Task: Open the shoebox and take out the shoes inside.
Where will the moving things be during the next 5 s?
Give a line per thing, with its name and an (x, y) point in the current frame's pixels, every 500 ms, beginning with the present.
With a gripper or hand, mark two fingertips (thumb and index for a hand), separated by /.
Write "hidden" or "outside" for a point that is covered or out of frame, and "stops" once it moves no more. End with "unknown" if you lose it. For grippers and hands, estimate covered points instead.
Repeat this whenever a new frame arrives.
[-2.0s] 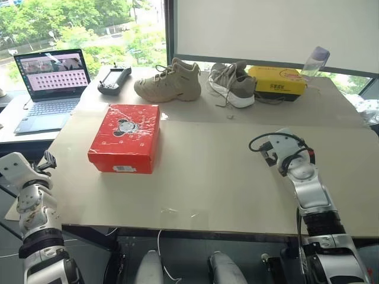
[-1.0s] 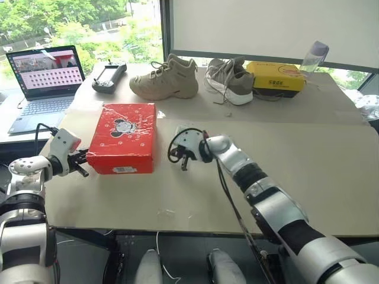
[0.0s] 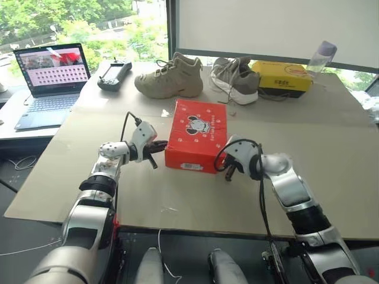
red shoebox: (197, 136) (203, 143) (204, 147) (202, 147) (192, 146) (191, 143) (196, 144) (191, 144) (187, 143) (181, 137) (168, 143)
left gripper: (168, 142)/(168, 144) (173, 152)/(173, 154) (162, 154)/(162, 156) (142, 155)/(142, 157) (144, 152)/(144, 154) (150, 147)/(150, 150) (154, 146)/(154, 149) (154, 147)/(154, 149) (154, 147)/(154, 150) (149, 138)/(149, 140) (126, 105)/(126, 108)
right gripper: (223, 161)/(224, 159) (232, 163)/(233, 161) (236, 168)/(236, 166) (233, 168)/(233, 165) (222, 150)/(222, 149) (219, 129)/(219, 127) (223, 122)/(223, 120) (217, 130)/(217, 128) (211, 137)/(211, 135) (188, 105)/(188, 102) (124, 103)/(124, 101)

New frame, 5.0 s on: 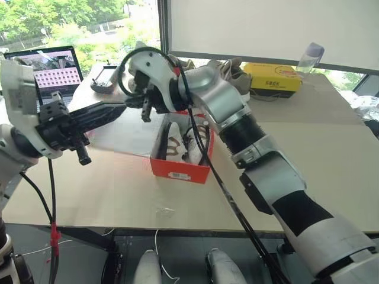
small white shoe with black sole: (197, 144) (195, 144) (196, 144) (197, 145) (198, 146) (198, 147) (197, 146) (197, 146) (199, 141) (201, 132) (201, 131)
left gripper: (126, 105)/(126, 108) (126, 147)/(126, 150) (132, 140)/(132, 143) (135, 139)/(135, 141) (138, 138)/(138, 140) (139, 137)/(139, 139) stops
right gripper: (124, 103)/(124, 101) (174, 132)/(175, 130) (189, 130)/(191, 116) (190, 136)/(194, 123) (189, 143)/(192, 131) (188, 145)/(189, 135) (186, 143)/(188, 136) (185, 141)/(186, 137) (188, 130)/(189, 127) (190, 118)/(191, 114) (192, 123)/(192, 120)
human hand: outside outside outside outside outside outside outside outside (16, 109)/(24, 106) (13, 113)/(22, 110) (16, 118)/(26, 114)

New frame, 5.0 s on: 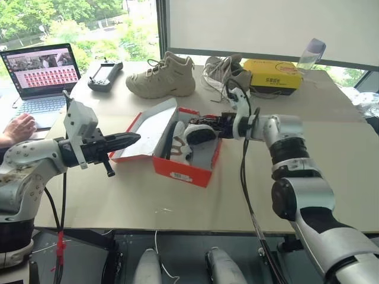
small white shoe with black sole: (201, 131) (215, 99) (239, 96) (253, 116) (258, 134) (264, 148) stops
small white shoe with black sole: (179, 145) (179, 144) (181, 144) (179, 145) (179, 145) (179, 146) (178, 146) (178, 146) (176, 146) (184, 136) (211, 92)
left gripper: (140, 135)/(140, 138) (141, 126)/(141, 128) (136, 101)/(136, 104) (137, 106)/(138, 109) (137, 110)/(138, 113) (136, 118)/(137, 120) (138, 123)/(138, 125) (139, 127)/(139, 130) (139, 125)/(139, 127) (141, 125)/(141, 127) (143, 125)/(143, 128)
right gripper: (192, 123)/(192, 120) (207, 88)/(208, 85) (236, 85)/(237, 82) (251, 104)/(257, 95) (257, 121)/(269, 106) (255, 122)/(265, 103) (212, 138)/(219, 127) (174, 152)/(178, 147) (169, 150)/(172, 146) (178, 138)/(179, 135) (207, 96)/(208, 93)
human hand: (16, 118)/(26, 114) (17, 120)/(28, 115) (18, 118)/(30, 114) (28, 114)/(39, 110) (39, 108)/(49, 104) (44, 105)/(55, 101) (34, 114)/(48, 110) (21, 114)/(35, 109) (19, 107)/(30, 104) (21, 119)/(34, 115) (24, 122)/(43, 120)

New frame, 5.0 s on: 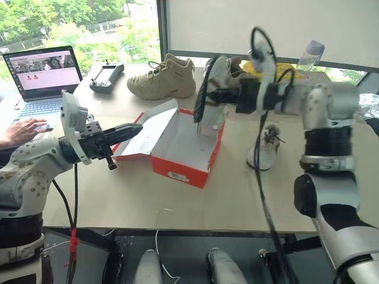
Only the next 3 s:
small white shoe with black sole: (211, 92) (294, 105) (318, 130) (307, 144) (306, 150) (311, 149) (311, 149)
left gripper: (143, 125)/(143, 128) (143, 127)/(143, 130) (143, 130)/(143, 132) (143, 130)/(143, 133) (129, 132)/(129, 134) (92, 136)/(94, 137) (75, 140)/(77, 141)
right gripper: (207, 96)/(208, 93) (289, 110)/(290, 106) (309, 129)/(313, 120) (293, 132)/(303, 115) (281, 135)/(292, 118) (260, 147)/(264, 141) (250, 153)/(252, 150)

